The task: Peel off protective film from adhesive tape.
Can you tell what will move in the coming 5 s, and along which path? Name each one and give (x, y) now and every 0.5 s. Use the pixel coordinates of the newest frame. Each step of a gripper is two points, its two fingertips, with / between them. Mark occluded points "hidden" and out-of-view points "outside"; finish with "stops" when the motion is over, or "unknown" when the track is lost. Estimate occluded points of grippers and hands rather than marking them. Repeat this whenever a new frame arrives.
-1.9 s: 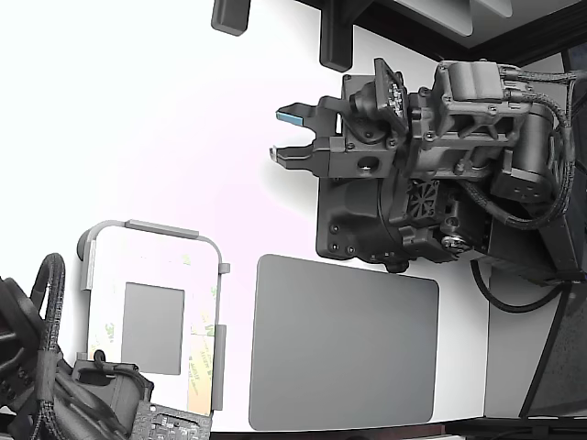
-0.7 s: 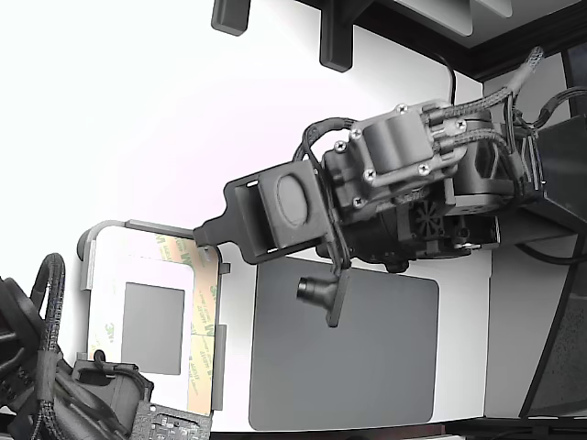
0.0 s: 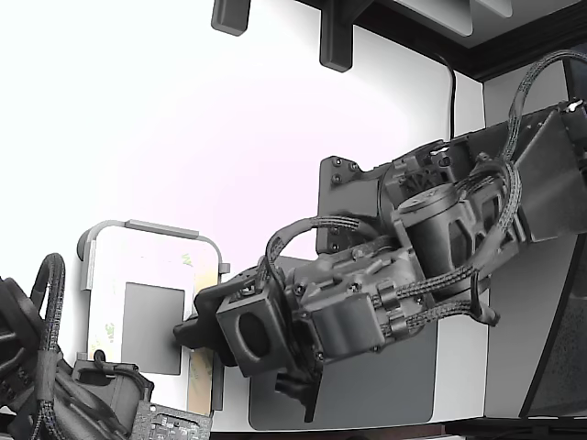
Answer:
right gripper: (174, 334)/(185, 324) (167, 353)/(179, 343) (163, 368)/(174, 358) (164, 387)/(174, 376) (166, 390)/(175, 380) (164, 392)/(174, 382) (167, 392)/(175, 383) (168, 395)/(176, 386) (169, 399)/(175, 391) stops

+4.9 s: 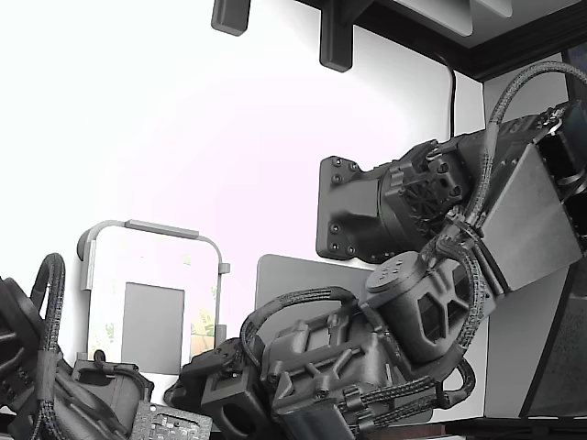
right gripper: (165, 398)/(172, 391) (167, 399)/(173, 392) (169, 399)/(175, 393) (170, 400)/(176, 394) (172, 400)/(176, 394) (174, 400)/(178, 395) (177, 399)/(180, 396) (177, 397)/(179, 394) (176, 395)/(177, 392) (174, 393)/(176, 390) (173, 390)/(175, 387)

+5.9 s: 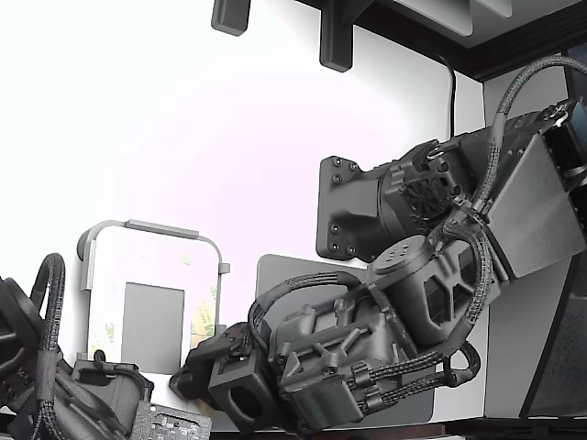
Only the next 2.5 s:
right gripper: (171, 385)/(172, 382) (181, 367)/(184, 361) (225, 334)/(230, 319) (268, 204)/(266, 232) (282, 129)/(276, 175) (277, 120)/(270, 162)

